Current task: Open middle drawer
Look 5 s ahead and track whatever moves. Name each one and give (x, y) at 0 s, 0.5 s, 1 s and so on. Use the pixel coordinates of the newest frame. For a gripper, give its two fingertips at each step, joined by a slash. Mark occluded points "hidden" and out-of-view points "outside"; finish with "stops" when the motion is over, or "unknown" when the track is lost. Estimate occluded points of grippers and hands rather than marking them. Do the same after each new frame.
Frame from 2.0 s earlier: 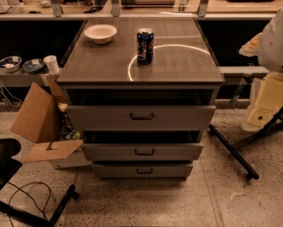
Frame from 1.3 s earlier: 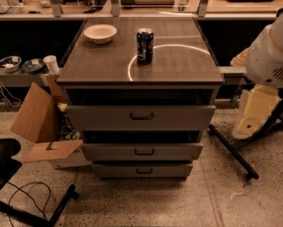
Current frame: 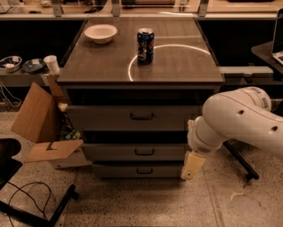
robot gripper: (185, 177)/(190, 123) (183, 178)/(187, 125) (179, 180)/(183, 130) (178, 181)/(182, 134) (181, 179)/(183, 135) (183, 178)/(184, 135) (185, 178)/(184, 137) (184, 178)/(183, 139) (183, 176)/(182, 139) (181, 174)/(181, 140) (179, 171)/(180, 141)

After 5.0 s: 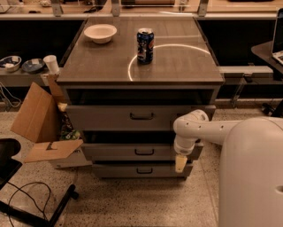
grey drawer with black handle: (142, 145) (142, 148) (142, 152) (142, 155) (142, 157) stops
robot gripper: (179, 171)/(180, 141) (180, 165)/(181, 152) (182, 165)/(182, 158) (183, 167)/(184, 162) (186, 168)/(186, 165) (192, 180)/(192, 176) (196, 186)/(196, 180) (188, 186)/(188, 164) (180, 187)/(180, 148) (177, 192)/(176, 153) (176, 194)/(174, 155)

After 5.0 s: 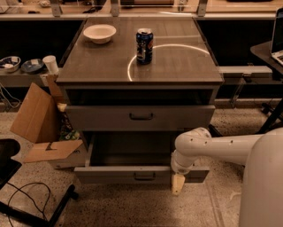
grey drawer with black handle: (142, 158) (142, 158) (142, 158) (142, 154) (142, 153) (142, 153) (142, 153) (142, 154) (142, 157) (142, 163) (142, 165)
robot gripper: (176, 194)/(174, 155) (175, 186)/(174, 149) (174, 180)/(173, 146) (173, 174)/(173, 156) (173, 180)/(172, 150) (175, 185)/(173, 148) (176, 189)/(174, 152) (176, 195)/(174, 162) (176, 190)/(176, 170) (177, 190)/(177, 180) (177, 189)/(177, 183)

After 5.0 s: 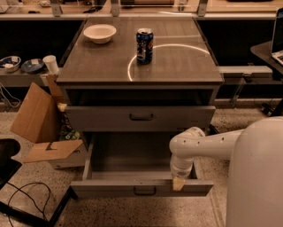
grey drawer with black handle: (142, 165) (142, 164) (142, 164) (142, 166) (142, 168) (142, 171) (142, 175) (142, 176) stops
robot gripper: (177, 189)/(177, 183) (176, 191)/(176, 177) (178, 198)/(176, 166) (179, 203)/(178, 177) (181, 207)/(181, 187) (183, 211)/(183, 197) (184, 212)/(184, 204) (185, 213)/(185, 206) (186, 216)/(186, 209) (187, 217)/(187, 210) (187, 218)/(187, 211)

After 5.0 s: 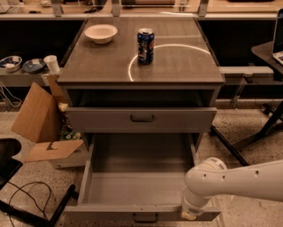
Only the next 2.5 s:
robot gripper: (187, 218)/(187, 211) (187, 218)/(187, 211) (187, 218)/(187, 211) (186, 220)/(186, 207) (186, 225)/(186, 198) (196, 225)/(196, 190)

